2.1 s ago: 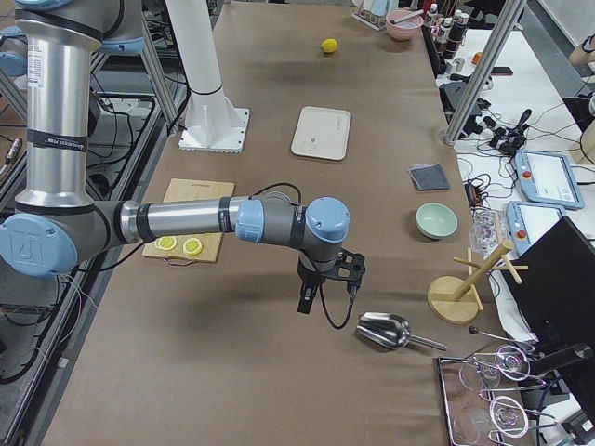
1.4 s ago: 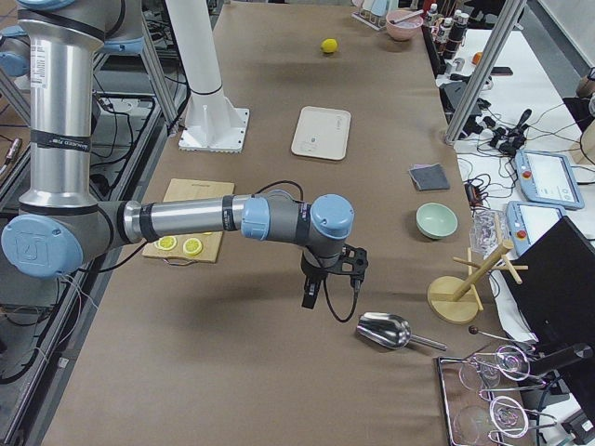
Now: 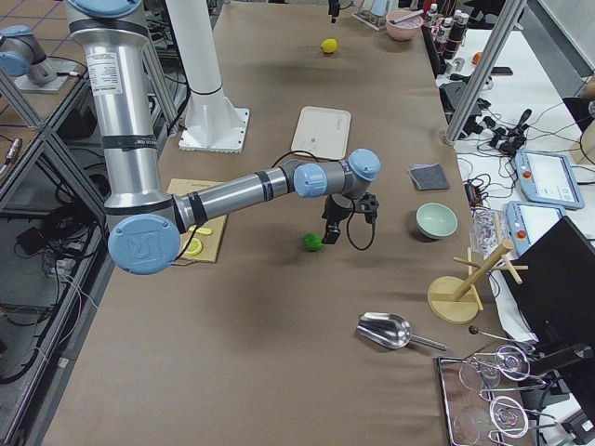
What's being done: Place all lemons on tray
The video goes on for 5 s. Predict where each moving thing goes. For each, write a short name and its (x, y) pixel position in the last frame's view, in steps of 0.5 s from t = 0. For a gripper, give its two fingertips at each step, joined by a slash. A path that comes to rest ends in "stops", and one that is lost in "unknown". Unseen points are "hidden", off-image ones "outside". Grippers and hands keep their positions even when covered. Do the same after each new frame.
yellow lemon: (329, 46) (329, 46) (329, 46) (329, 46) (327, 46) (327, 46) (333, 45) (344, 41) (345, 50) (345, 61) (344, 72)
green lime: (311, 242) (311, 242) (311, 242) (311, 242) (311, 240) (316, 224) (318, 199) (318, 166) (320, 154) (323, 144) (325, 136)
left gripper: (328, 243)/(329, 238) (324, 247)/(324, 238) (320, 250)/(319, 239) (315, 253)/(313, 240) (313, 249)/(312, 238) (318, 233)/(316, 222) (319, 208)/(318, 197) (318, 175)/(317, 164) (321, 162)/(320, 153) (325, 152)/(323, 143) (328, 144)/(325, 136)
right gripper: (333, 23)/(334, 20) (334, 32)/(334, 28) (335, 40)/(335, 35) (336, 48)/(336, 43) (331, 50)/(331, 44) (332, 51)/(331, 44) (338, 49)/(336, 43) (348, 45)/(347, 39) (350, 54)/(348, 47) (350, 64)/(348, 57) (348, 75)/(346, 68)

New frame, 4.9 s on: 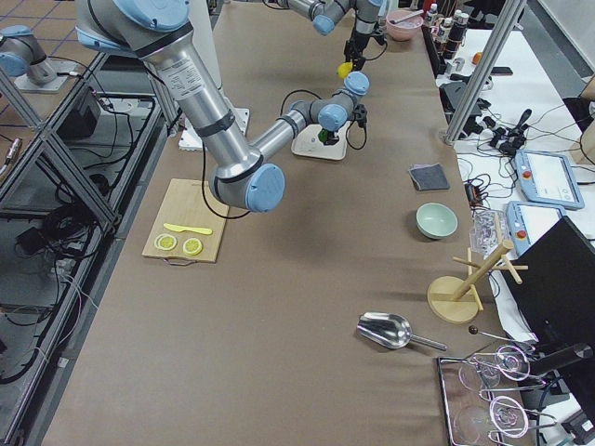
yellow lemon: (345, 70) (335, 82) (326, 95) (320, 104) (318, 109) (315, 114) stops
left gripper: (328, 144)/(325, 136) (327, 146)/(324, 137) (326, 147)/(323, 138) (330, 151)/(328, 142) (340, 156)/(339, 149) (349, 162)/(349, 156) (348, 177)/(348, 171) (337, 201)/(337, 195) (328, 229)/(328, 223) (319, 260)/(319, 254) (312, 287)/(313, 281)
right gripper: (350, 73)/(348, 66) (339, 86)/(338, 78) (329, 98)/(328, 91) (323, 107)/(323, 99) (322, 112)/(321, 104) (320, 117)/(319, 108) (328, 106)/(327, 99) (344, 83)/(345, 77) (348, 62)/(349, 58) (345, 44)/(346, 40) (342, 28)/(343, 24)

